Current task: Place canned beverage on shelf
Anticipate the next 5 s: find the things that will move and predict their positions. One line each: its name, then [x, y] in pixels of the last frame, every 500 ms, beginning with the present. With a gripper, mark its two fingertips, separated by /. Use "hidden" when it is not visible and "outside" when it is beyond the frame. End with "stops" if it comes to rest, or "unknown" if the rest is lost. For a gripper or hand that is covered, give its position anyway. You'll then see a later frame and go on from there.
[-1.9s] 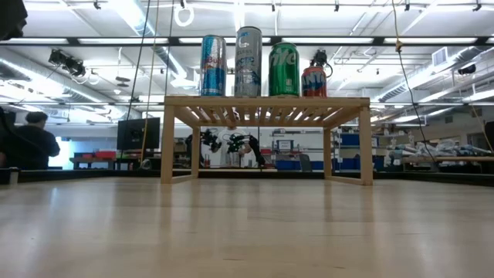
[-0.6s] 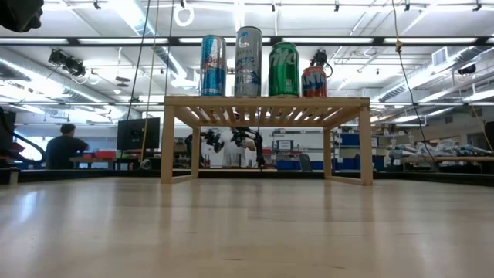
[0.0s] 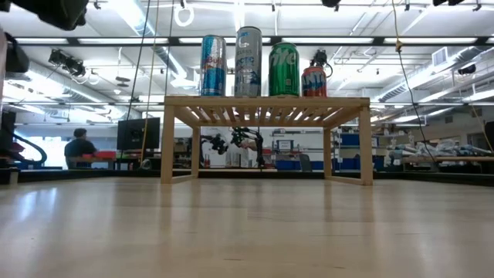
red Fanta can: [0, 66] [29, 68] [83, 62] [134, 58] [172, 54] [206, 46] [210, 44] [212, 43] [216, 35] [223, 21] [232, 7]
robot's left gripper: outside [17, 97]/outside [76, 95]/[58, 50] [118, 98]/[125, 57] [162, 88]/[180, 41] [192, 79]/[214, 26] [198, 76]/[222, 20] [204, 80]/[228, 22] [203, 71]/[220, 6] [199, 46]/outside [198, 8]/outside
robot's right gripper: outside outside outside/[237, 22] outside/[201, 52] [192, 21]/[203, 70] [199, 32]/[205, 78] [203, 46]/[207, 81] [202, 45]/[208, 83] [199, 34]/[209, 78] outside/[207, 48] outside/[215, 9]

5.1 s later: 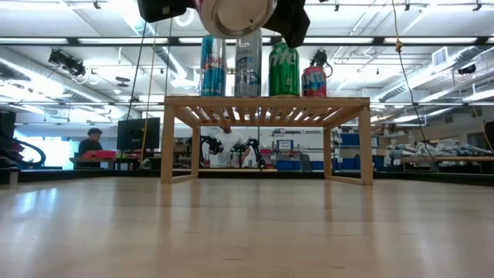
red Fanta can: [234, 4] [242, 0] hidden hidden hidden hidden [370, 11] [350, 33] [341, 48] [331, 62] [326, 70]
robot's left gripper: [197, 4]/outside outside outside outside outside outside outside outside outside outside outside
robot's right gripper: outside/[216, 8] outside outside outside outside outside outside/[360, 10] [334, 46]/[337, 57] [322, 71]/[327, 80] [319, 80]/[322, 87] [318, 81]/[322, 88]

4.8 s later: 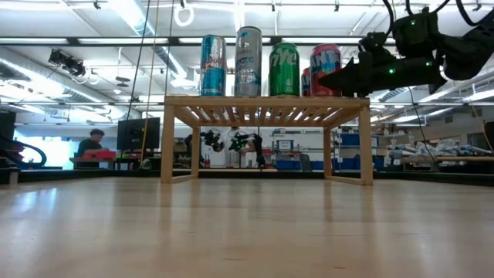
robot's left gripper: outside outside outside outside outside [123, 58]/[90, 31] [121, 83]/[86, 62] [107, 92]/[60, 75] [106, 95]/[58, 78] [107, 91]/[60, 72] [107, 92]/[61, 71]
robot's right gripper: [318, 81]/[322, 87] [319, 83]/[323, 90] [331, 40]/[333, 55] outside outside outside/[395, 12] outside/[401, 20] outside/[424, 23] [433, 37]/[385, 58] [391, 74]/[370, 88] [369, 103]/[372, 113]

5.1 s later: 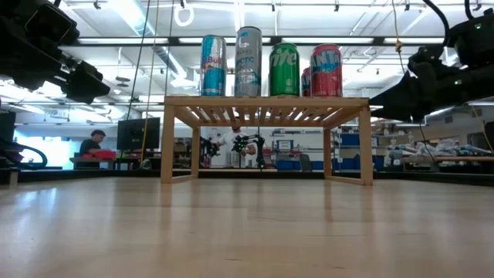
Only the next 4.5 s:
robot's left gripper: [107, 92]/[61, 70] [107, 91]/[61, 69] [106, 61]/[59, 32] [106, 51]/[59, 19] [116, 63]/[77, 35] [132, 75]/[111, 54] [132, 73]/[110, 52] stops
robot's right gripper: [369, 102]/[372, 114] [369, 99]/[372, 112] [373, 77]/[371, 93] [378, 64]/[371, 83] [402, 43]/[376, 70] [426, 27]/[385, 59] stops

